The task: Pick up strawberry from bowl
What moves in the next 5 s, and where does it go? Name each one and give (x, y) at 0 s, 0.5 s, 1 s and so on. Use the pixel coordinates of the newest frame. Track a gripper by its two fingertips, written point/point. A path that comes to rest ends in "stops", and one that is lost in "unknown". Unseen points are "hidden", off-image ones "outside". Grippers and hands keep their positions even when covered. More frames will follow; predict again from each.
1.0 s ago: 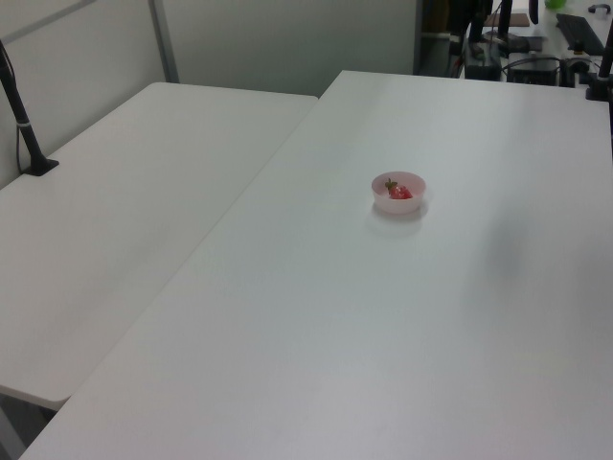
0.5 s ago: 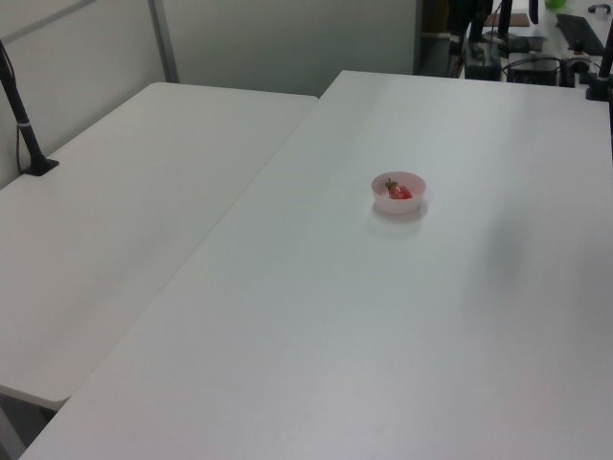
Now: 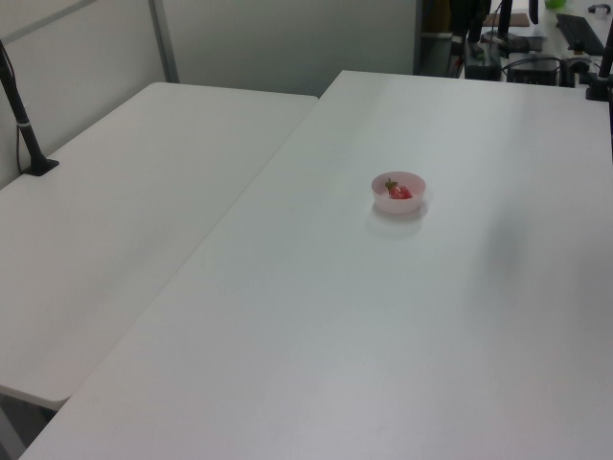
red strawberry: (398, 193) (398, 193) (398, 193) (398, 193) (399, 193) (400, 194) (396, 183) (400, 163) (424, 130) (421, 126) (420, 140)
gripper: (474, 42)/(457, 56) (451, 74)/(443, 90) (421, 129)/(411, 143) (402, 178)/(392, 189) (407, 183)/(397, 197) (407, 193)/(399, 205) (403, 186)/(396, 195) (406, 162)/(399, 171) (430, 130)/(425, 138) (424, 123)/(420, 131) (427, 136)/(422, 146)

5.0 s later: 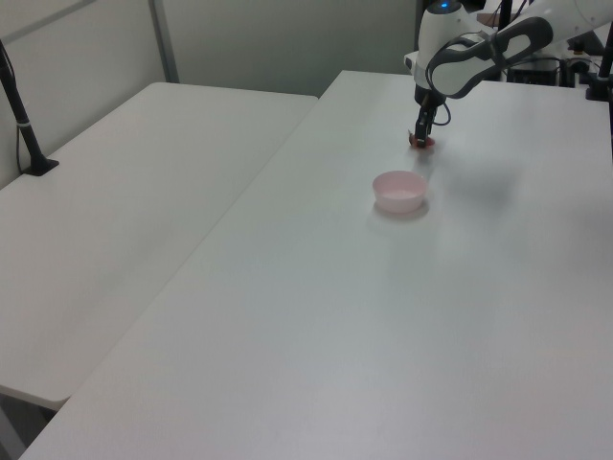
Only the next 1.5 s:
gripper: (427, 135)/(422, 146) (427, 104)/(413, 125) (463, 50)/(444, 67) (488, 45)/(468, 60)

